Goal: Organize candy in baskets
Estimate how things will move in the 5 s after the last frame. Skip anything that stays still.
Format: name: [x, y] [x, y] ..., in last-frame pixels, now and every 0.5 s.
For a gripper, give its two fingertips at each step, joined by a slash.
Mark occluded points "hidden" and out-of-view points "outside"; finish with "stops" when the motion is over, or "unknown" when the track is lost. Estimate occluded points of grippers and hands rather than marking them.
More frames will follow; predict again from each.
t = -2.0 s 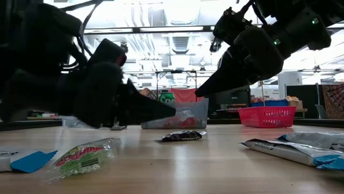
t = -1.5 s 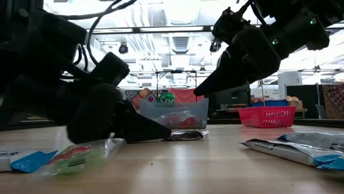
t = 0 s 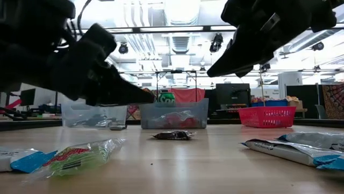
brown Hershey's chocolate bar: [174, 135] [174, 135] [175, 127] [176, 119] [178, 101] [152, 67] [102, 83] [96, 102] [91, 118] hidden hidden
robot's left gripper: [151, 100]/[151, 100] [162, 124]/[165, 127] [164, 137]/[165, 139] [166, 129]/[166, 129] [167, 111]/[167, 111] [144, 74]/[144, 74] [95, 85]/[95, 85] [93, 89]/[98, 90] [111, 87]/[114, 86] [119, 120]/[119, 120] [116, 122]/[116, 122]
robot's right gripper: [209, 75]/[209, 75] [218, 81]/[218, 82] [219, 83]/[219, 83] [217, 81]/[217, 81] [209, 70]/[209, 70] [207, 68]/[207, 68] [204, 64]/[204, 64] [205, 65]/[205, 65] [205, 65]/[205, 65] [205, 64]/[205, 64] [202, 66]/[202, 66]

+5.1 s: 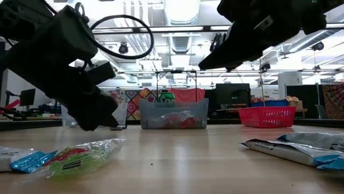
dark wrapped chocolate bar: [118, 127] [118, 127] [118, 127] [118, 127] [118, 127] [121, 129] [115, 131] [111, 132] [112, 132] [104, 129] [92, 94]
robot's left gripper: [116, 124]/[116, 124] [112, 118]/[112, 118] [113, 105]/[113, 105] [116, 117]/[116, 117] [117, 125]/[117, 125] [115, 129]/[115, 129] [106, 122]/[106, 122] [108, 125]/[112, 126] [112, 139]/[116, 143] [111, 136]/[111, 137] [102, 88]/[103, 87]
robot's right gripper: [200, 67]/[200, 67] [192, 77]/[192, 77] [191, 77]/[191, 77] [191, 77]/[191, 77] [191, 77]/[191, 77] [192, 78]/[192, 78] [192, 77]/[192, 77] [188, 68]/[188, 68] [187, 68]/[187, 68] [188, 68]/[187, 68] [191, 74]/[191, 74]

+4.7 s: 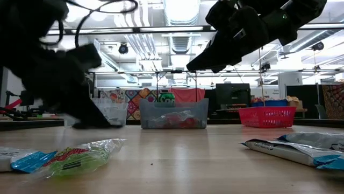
dark wrapped chocolate bar: [97, 126] [88, 73] [85, 85] [88, 116] stops
orange Ring Pop in wrapper: hidden hidden hidden hidden hidden hidden hidden hidden hidden [289, 89] [246, 64]
robot's left gripper: [106, 126]/[106, 126] [92, 72]/[94, 72] [87, 77]/[91, 77] [91, 79]/[96, 80] [94, 71]/[97, 69] [58, 38]/[51, 28] [28, 40]/[12, 27] [41, 35]/[29, 23] [45, 42]/[34, 33] [37, 50]/[23, 40] [51, 22]/[42, 8]
robot's right gripper: [188, 68]/[187, 68] [188, 70]/[187, 70] [182, 61]/[182, 62] [185, 70]/[185, 70] [195, 65]/[195, 65] [220, 54]/[220, 54] outside outside outside [298, 95]/[298, 95] [267, 67]/[268, 67]

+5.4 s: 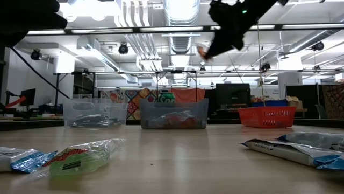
orange Ring Pop in wrapper: [204, 53] [182, 68] [178, 86] [178, 100] [177, 116] stops
white and blue snack bar: [19, 161] [19, 161] [19, 161] [19, 161] [20, 160] [20, 159] [23, 149] [77, 87] [109, 67] [132, 60] [156, 54]
robot's left gripper: [63, 20]/[57, 9] [81, 14]/[79, 4] [85, 25]/[82, 14] [76, 40]/[70, 26] [44, 83]/[24, 65] outside outside [83, 76]/[82, 76] [136, 59]/[137, 59] [153, 49]/[154, 49] [162, 49]/[164, 49]
robot's right gripper: [208, 59]/[208, 59] [182, 70]/[183, 71] [177, 89]/[178, 89] [176, 88]/[180, 89] [181, 73]/[187, 77] [196, 49]/[198, 56] [214, 40]/[211, 51] [210, 42]/[210, 57] [189, 27]/[192, 44] [168, 37]/[173, 54] [167, 39]/[172, 54]

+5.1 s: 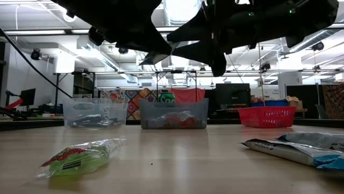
white and blue snack bar: [160, 53] [195, 60] [229, 67] [254, 79] [263, 98] [259, 109] [264, 116] stops
robot's left gripper: [163, 48]/[165, 48] [164, 48]/[168, 47] [149, 48]/[156, 46] [133, 56]/[135, 54] [95, 77]/[90, 77] [56, 83]/[45, 82] [34, 81]/[18, 76] outside outside outside outside
robot's right gripper: [168, 41]/[172, 54] [169, 47]/[169, 48] [202, 50]/[202, 51] [260, 74]/[261, 74] [261, 90]/[262, 90] [255, 91]/[260, 89] [230, 44]/[233, 46] [243, 42]/[242, 46] [261, 56]/[257, 62] [268, 65]/[263, 70] [268, 65]/[263, 70]

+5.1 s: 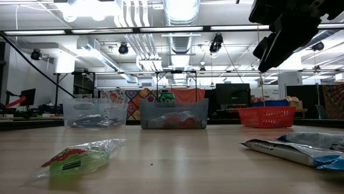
red Ring Pop in wrapper: hidden hidden [38, 64] [111, 68] [161, 80] [175, 127] stops
robot's left gripper: outside outside [45, 36]/[45, 36] [106, 58]/[106, 58] [163, 62]/[163, 62] [169, 76]/[169, 76] [155, 79]/[155, 79] [149, 74]/[149, 74] [124, 57]/[124, 57] [122, 61]/[122, 61] [126, 56]/[126, 56]
robot's right gripper: [268, 65]/[263, 70] [266, 64]/[261, 69] [251, 51]/[247, 56] [232, 48]/[230, 53] [235, 55]/[232, 59] [235, 57]/[233, 60] [234, 53]/[231, 57] [212, 70]/[212, 71] [189, 102]/[191, 101] [176, 107]/[182, 102] [180, 126]/[186, 122]

